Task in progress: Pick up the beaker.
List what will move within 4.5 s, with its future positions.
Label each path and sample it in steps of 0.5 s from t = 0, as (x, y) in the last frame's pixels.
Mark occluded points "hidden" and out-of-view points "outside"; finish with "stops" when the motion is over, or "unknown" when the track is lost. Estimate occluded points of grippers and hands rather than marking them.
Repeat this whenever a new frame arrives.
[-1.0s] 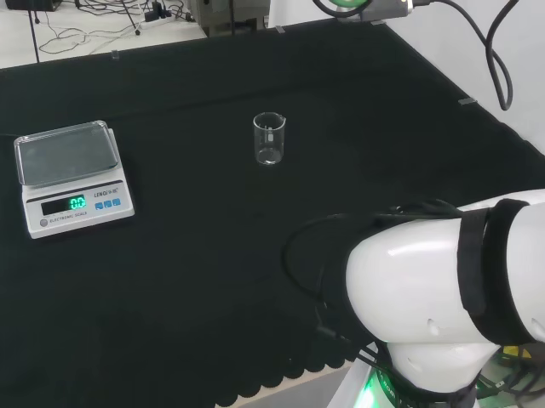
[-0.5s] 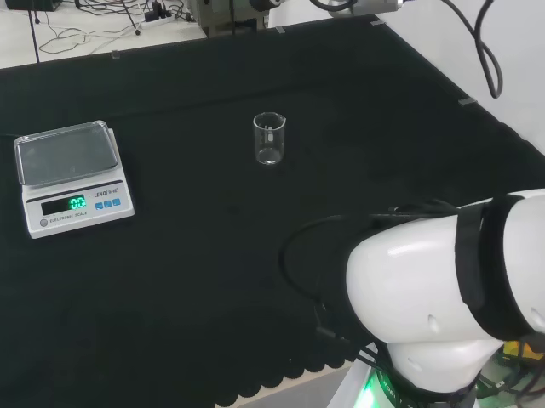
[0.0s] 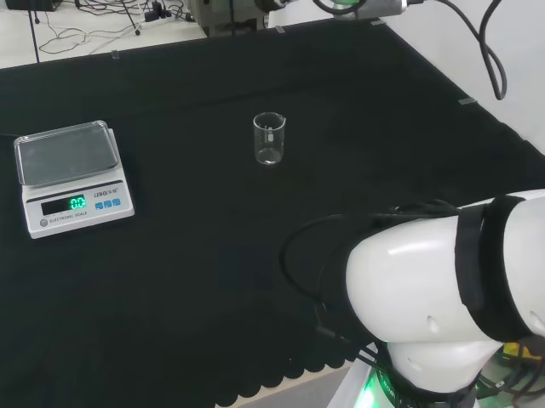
robot's hand: outside outside (269, 24) (268, 54) (270, 76) (263, 91) (260, 105) (257, 115) (254, 122) (265, 140)

